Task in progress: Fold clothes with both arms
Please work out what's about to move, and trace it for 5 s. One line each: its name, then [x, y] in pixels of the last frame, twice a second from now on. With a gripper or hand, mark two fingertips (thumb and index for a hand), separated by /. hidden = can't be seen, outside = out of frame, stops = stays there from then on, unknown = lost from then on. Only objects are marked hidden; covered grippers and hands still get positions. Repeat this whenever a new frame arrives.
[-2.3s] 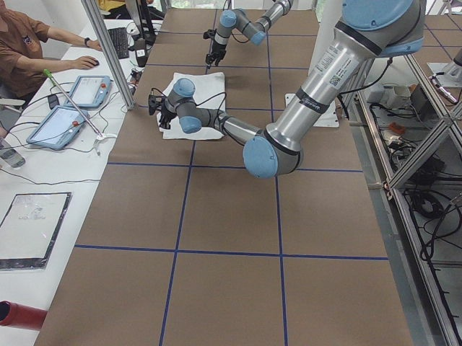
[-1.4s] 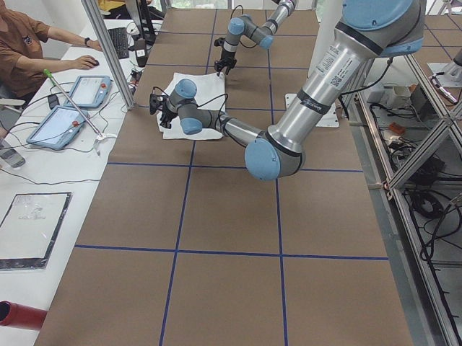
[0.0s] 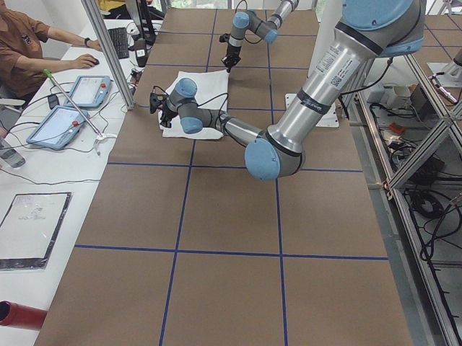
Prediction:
white garment: [196, 104] [217, 99] [235, 95] [246, 93] [248, 92] [248, 92] [248, 92] [248, 92] [243, 95] [234, 101] [224, 106]
robot's left gripper: [162, 124]/[162, 120] [173, 114]/[173, 110] [199, 105]/[198, 100] [218, 112]/[216, 103] [233, 123]/[228, 112] [242, 125]/[237, 115] [241, 126]/[237, 118] [238, 129]/[234, 123] [232, 128]/[232, 128] [217, 130]/[217, 129] [183, 127]/[183, 127]
robot's right gripper: [228, 73]/[228, 73] [253, 74]/[253, 74] [282, 73]/[283, 73] [292, 75]/[295, 72] [253, 66]/[264, 61] [223, 60]/[233, 57] [218, 60]/[229, 57] [216, 60]/[227, 57] stops

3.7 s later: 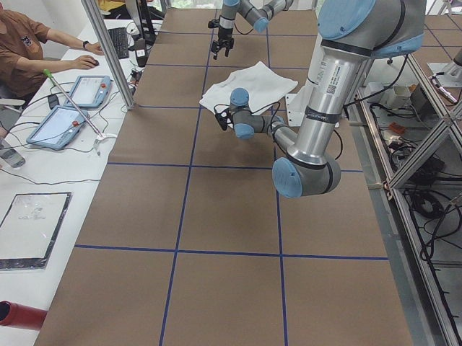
white garment: [248, 92] [239, 98] [229, 103] [220, 108] [214, 109] [209, 110] stops
hand on the right: [95, 53]/[103, 54] [95, 53]/[103, 54] [95, 53]/[103, 54] [95, 53]/[103, 54] [95, 53]/[103, 54] [95, 53]/[103, 54] [95, 53]/[103, 54] [95, 52]/[103, 53] [101, 46]/[110, 46] [106, 41]/[117, 39] [110, 36]/[122, 33]
robot's left gripper: [235, 127]/[234, 127] [228, 129]/[228, 128] [201, 130]/[201, 129] [169, 123]/[169, 123] [156, 121]/[156, 121] [169, 122]/[167, 113] [175, 122]/[173, 113] [175, 123]/[174, 114] stops
robot's right gripper: [216, 60]/[226, 57] [215, 61]/[225, 58] [215, 61]/[225, 58] [214, 63]/[225, 60] [215, 65]/[226, 62] [225, 78]/[235, 74] [239, 90]/[248, 86] [244, 94]/[252, 89] [245, 95]/[251, 91] [245, 96]/[251, 92] [247, 95]/[248, 94]

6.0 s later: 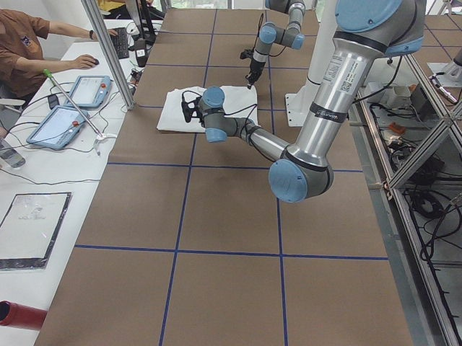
white garment: [210, 109] [211, 108] [213, 108] [213, 107] [213, 107] [214, 107] [214, 107] [220, 107] [227, 107] stops
hand on the left: [90, 57]/[98, 61] [89, 58]/[96, 61] [89, 58]/[96, 61] [89, 58]/[96, 61] [89, 58]/[96, 61] [89, 58]/[97, 61] [89, 58]/[97, 61] [85, 52]/[93, 57] [82, 47]/[89, 53] [80, 44]/[86, 51] [80, 44]/[86, 51]
hand on the right: [108, 37]/[117, 34] [92, 52]/[99, 54] [88, 55]/[95, 57] [88, 55]/[95, 57] [88, 55]/[96, 57] [88, 55]/[96, 57] [88, 55]/[96, 57] [84, 53]/[91, 56] [79, 50]/[87, 55] stops
robot's left gripper: [199, 121]/[197, 112] [220, 121]/[217, 112] [232, 125]/[228, 117] [244, 127]/[240, 119] [254, 127]/[249, 119] [259, 130]/[254, 122] [263, 129]/[259, 123] [261, 122]/[261, 122] [270, 115]/[270, 115] [278, 99]/[278, 98] [259, 94]/[259, 93]
robot's right gripper: [249, 89]/[249, 89] [251, 87]/[251, 87] [252, 85]/[253, 85] [252, 85]/[253, 85] [253, 85]/[253, 85] [253, 85]/[253, 85] [253, 85]/[253, 85] [253, 85]/[253, 85] [258, 82]/[259, 82] [267, 73]/[267, 73] [253, 66]/[254, 66]

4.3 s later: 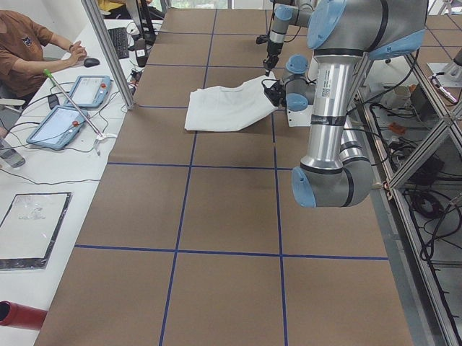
white garment: [231, 107] [228, 105] [225, 104] [219, 105] [212, 107] stops
hand on the left: [79, 43]/[86, 51] [80, 44]/[86, 51] [80, 45]/[86, 50] [81, 45]/[87, 50] [81, 45]/[87, 50] [80, 47]/[86, 52] [80, 50]/[86, 54] [79, 51]/[84, 55] [80, 52]/[86, 56] [83, 55]/[89, 58] [86, 57]/[93, 60]
hand on the right: [77, 49]/[84, 55] [77, 49]/[84, 54] [77, 49]/[85, 54] [78, 49]/[85, 54] [78, 49]/[86, 54] [78, 49]/[86, 54] [77, 50]/[85, 54] [77, 49]/[85, 54] [83, 46]/[92, 49] [95, 39]/[104, 39] [107, 33]/[117, 30]
robot's left gripper: [278, 105]/[278, 104] [269, 93]/[269, 93] [241, 100]/[240, 100] [217, 108]/[217, 107] [195, 118]/[195, 117] [178, 128]/[178, 115] [179, 133]/[181, 116] [168, 152]/[178, 136] [166, 193]/[179, 173] [187, 208]/[198, 187] [196, 207]/[205, 185]
robot's right gripper: [267, 77]/[267, 76] [259, 67]/[260, 67] [239, 67]/[239, 67] [219, 72]/[220, 72] [202, 81]/[203, 81] [185, 74]/[189, 70] [187, 57]/[192, 51] [202, 31]/[204, 24] [222, 13]/[224, 6] [230, 8]/[231, 1] [232, 7]/[233, 1]

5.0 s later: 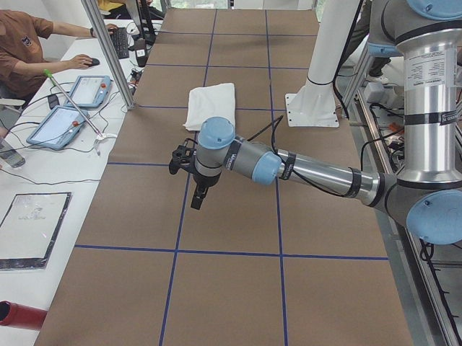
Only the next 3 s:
robot's left gripper: [196, 206]/[205, 184] [196, 205]/[204, 183] [192, 216]/[202, 193] [195, 220]/[204, 197] [194, 218]/[203, 195] [193, 215]/[203, 192] [193, 214]/[203, 192]

